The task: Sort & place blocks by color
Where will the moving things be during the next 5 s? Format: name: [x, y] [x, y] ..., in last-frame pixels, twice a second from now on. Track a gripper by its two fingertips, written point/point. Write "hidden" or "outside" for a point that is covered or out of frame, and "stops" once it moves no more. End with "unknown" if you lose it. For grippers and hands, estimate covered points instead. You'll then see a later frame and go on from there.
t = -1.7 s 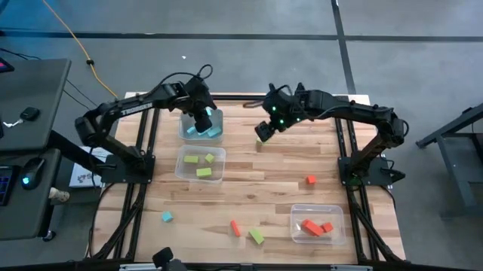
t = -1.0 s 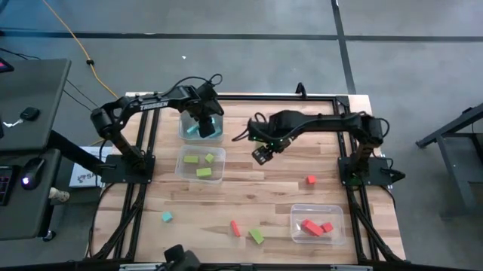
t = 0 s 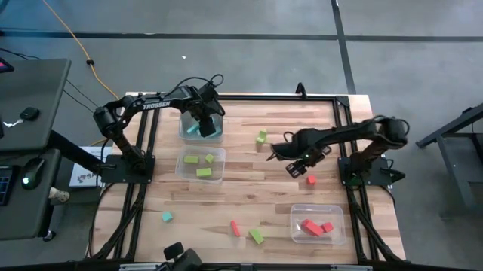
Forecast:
robot's left gripper: [209, 119]/[210, 123] [208, 119]/[210, 124] [208, 118]/[210, 125] [208, 118]/[210, 125] [208, 118]/[210, 125] [208, 118]/[210, 125] [208, 118]/[210, 125] [209, 112]/[212, 119] [221, 122]/[223, 130] [234, 136]/[237, 144] [237, 147]/[239, 155]
robot's right gripper: [305, 170]/[314, 163] [305, 173]/[316, 170] [306, 177]/[317, 174] [306, 178]/[317, 175] [307, 181]/[312, 180] [296, 178]/[301, 177] [287, 175]/[291, 173] [290, 187]/[295, 186] [306, 205]/[311, 202] [322, 218]/[326, 214] [328, 226]/[332, 222]

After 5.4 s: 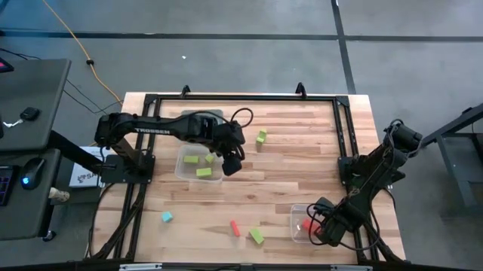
robot's left gripper: [237, 152]/[240, 161] [236, 161]/[239, 169] [233, 161]/[236, 171] [219, 166]/[223, 176] [203, 172]/[205, 184] [186, 166]/[187, 179] [174, 160]/[176, 173] stops
robot's right gripper: [328, 227]/[332, 223] [327, 228]/[333, 222] [327, 228]/[332, 222] [324, 226]/[330, 220] [301, 210]/[306, 206] [275, 188]/[277, 184] [265, 165]/[264, 160] [251, 175]/[251, 170] [239, 204]/[245, 197] [244, 222]/[253, 216] [250, 233]/[259, 227]

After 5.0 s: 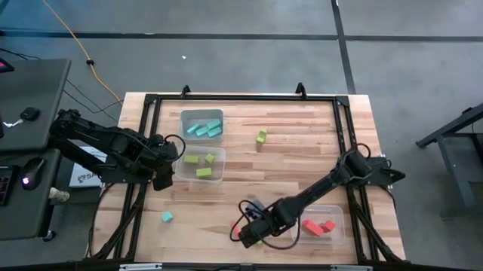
long green block: [257, 236] hidden hidden hidden hidden hidden hidden [205, 175] [205, 167] [206, 166] [208, 163]
robot's left gripper: [172, 161]/[174, 173] [172, 159]/[175, 172] [172, 159]/[175, 172] [172, 159]/[175, 172] [172, 159]/[175, 172] [178, 164]/[180, 176] [188, 168]/[191, 177] [195, 160]/[200, 167] [201, 158]/[207, 163] [209, 156]/[214, 159] [210, 156]/[212, 157]
robot's right gripper: [250, 233]/[259, 227] [252, 239]/[261, 233] [253, 241]/[262, 235] [256, 243]/[265, 238] [258, 242]/[262, 239] [246, 235]/[250, 232] [233, 210]/[236, 206] [220, 184]/[223, 180] [214, 166]/[216, 162] [214, 165]/[215, 160] [214, 162]/[215, 157]

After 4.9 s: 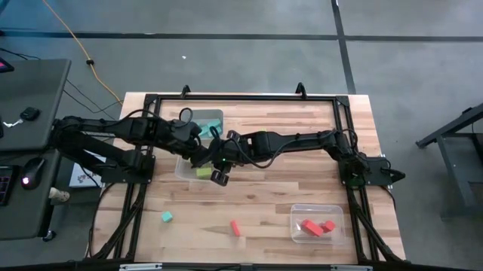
long green block: [208, 163] [208, 162] [209, 162] [210, 158] hidden hidden hidden hidden hidden hidden [194, 166]
robot's left gripper: [210, 156]/[213, 158] [211, 153]/[212, 153] [211, 151]/[211, 151] [199, 151]/[199, 151] [198, 158]/[198, 158] [197, 163]/[197, 163] [195, 164]/[195, 164] [194, 163]/[195, 165] [190, 161]/[192, 165] [194, 158]/[195, 161] [185, 156]/[186, 160]
robot's right gripper: [213, 162]/[215, 157] [214, 162]/[216, 157] [215, 163]/[216, 158] [215, 158]/[218, 151] [223, 149]/[227, 141] [227, 149]/[231, 141] [234, 150]/[238, 142] [245, 153]/[249, 145] [247, 172]/[252, 165] [243, 194]/[250, 188] [231, 208]/[241, 203]

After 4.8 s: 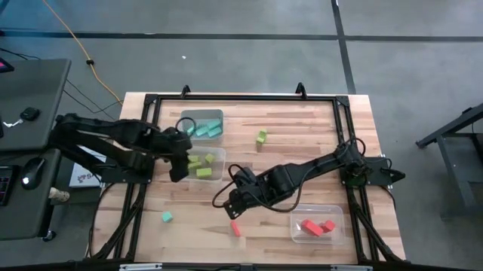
robot's left gripper: [190, 157]/[191, 161] [181, 154]/[182, 157] stops
robot's right gripper: [235, 201]/[244, 196] [230, 220]/[239, 215] [229, 230]/[239, 225] [232, 231]/[240, 226] [237, 230]/[238, 229] [236, 225]/[238, 224] [253, 211]/[254, 209] [256, 203]/[257, 201] [257, 189]/[258, 188] [287, 180]/[288, 178] [314, 186]/[315, 185]

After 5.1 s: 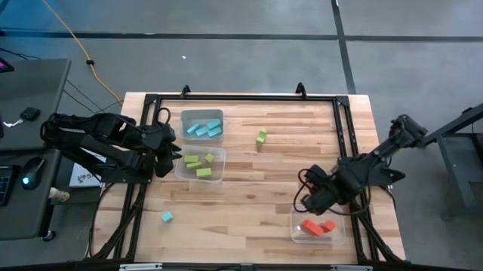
robot's left gripper: [181, 153]/[182, 156] [181, 153]/[182, 156] [181, 151]/[182, 155] [181, 151]/[182, 155] [181, 151]/[182, 155] [181, 151]/[182, 155] [182, 148]/[183, 152] [181, 141]/[184, 147] [179, 147]/[183, 155] [170, 167]/[175, 173] [164, 183]/[169, 189]
robot's right gripper: [314, 190]/[315, 189] [308, 214]/[310, 213] [300, 224]/[302, 224] [300, 222]/[301, 222] [298, 221]/[300, 221] [297, 222]/[300, 222] [295, 222]/[301, 222] [294, 221]/[299, 220] [296, 214]/[302, 213] [300, 177]/[305, 176] [295, 161]/[300, 159]

